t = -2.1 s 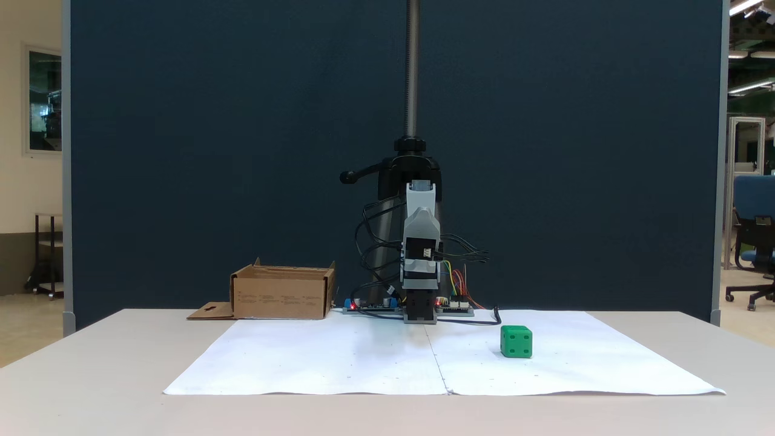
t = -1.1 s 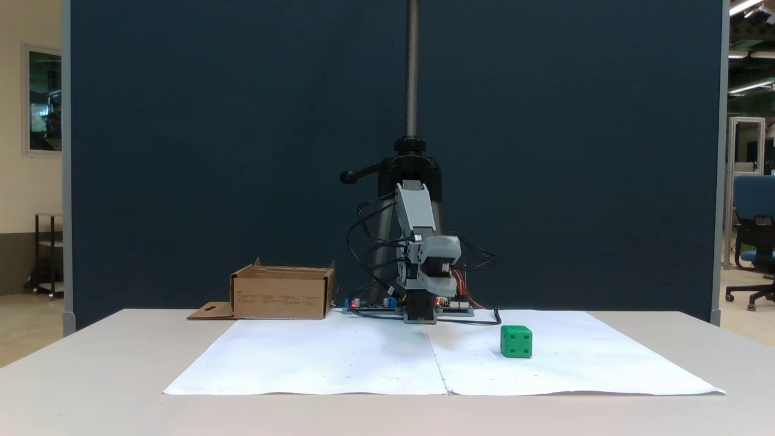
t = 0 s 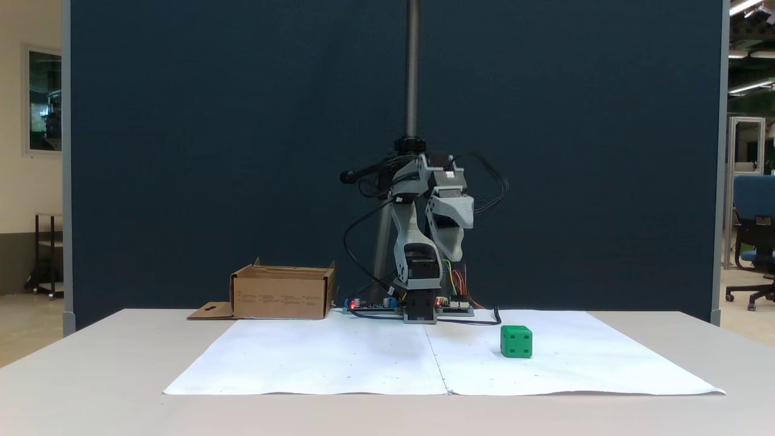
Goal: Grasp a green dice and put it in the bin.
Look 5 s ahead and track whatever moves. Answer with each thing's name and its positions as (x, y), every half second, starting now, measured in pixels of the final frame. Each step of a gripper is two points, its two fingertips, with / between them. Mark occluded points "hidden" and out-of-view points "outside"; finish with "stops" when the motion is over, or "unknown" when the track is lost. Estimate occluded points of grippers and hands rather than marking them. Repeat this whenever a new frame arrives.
gripper: (475, 235)/(466, 256) (477, 283)/(469, 276) (496, 297)/(489, 287) (510, 296)/(506, 288) (519, 307)/(514, 296) (519, 328)/(518, 314) (523, 343)/(521, 327) (524, 349)/(521, 332) (524, 351)/(521, 334) stops

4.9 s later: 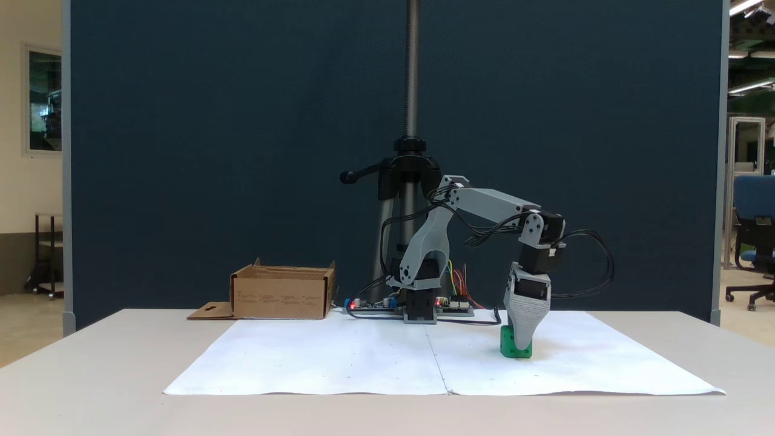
green dice: (516, 342) (516, 342) (516, 342) (516, 342) (516, 342) (516, 342) (513, 341) (469, 315) (425, 289) (380, 264) (320, 242)
gripper: (524, 356)/(521, 338) (520, 358)/(518, 339) (521, 358)/(518, 339) (521, 356)/(518, 342) (524, 358)/(521, 346) (525, 365)/(522, 353) (520, 366)/(519, 353) (519, 364)/(518, 355) (476, 336)/(481, 331) (366, 277)/(380, 280) (290, 246)/(307, 253)

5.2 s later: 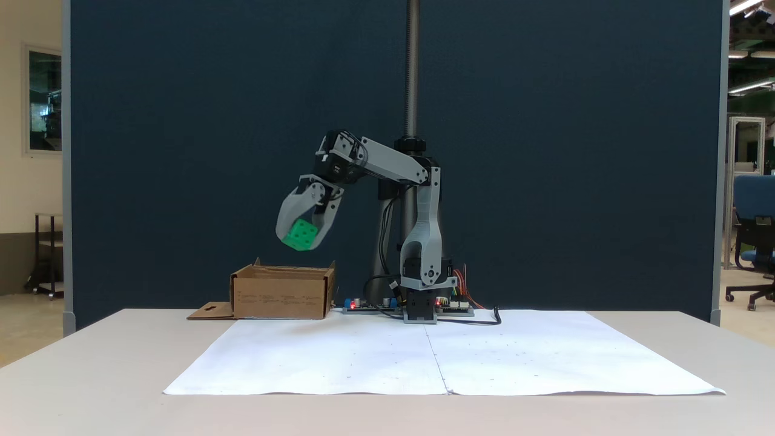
gripper: (278, 239)/(295, 247) (269, 234)/(284, 240) (267, 262)/(282, 266) (253, 267)/(284, 274) (231, 243)/(261, 256) (227, 156)/(252, 191) (355, 199)/(376, 232) (414, 251)/(425, 281) (414, 293)/(424, 319) (424, 265)/(433, 301) (429, 229)/(435, 269)

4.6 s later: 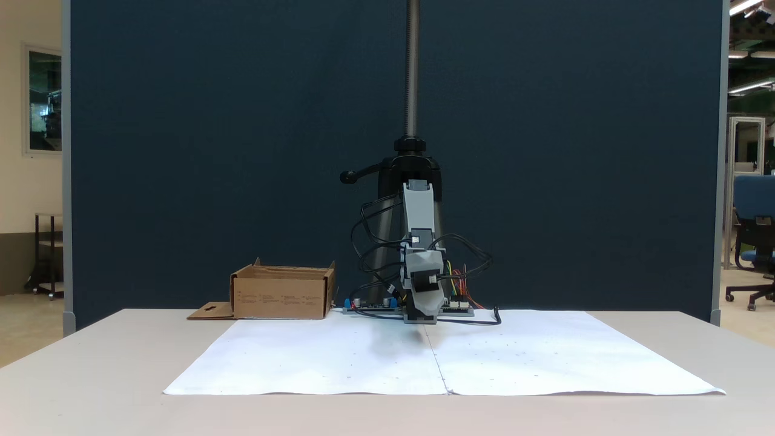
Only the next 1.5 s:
gripper: (428, 264)/(435, 301) (429, 226)/(435, 266) stops

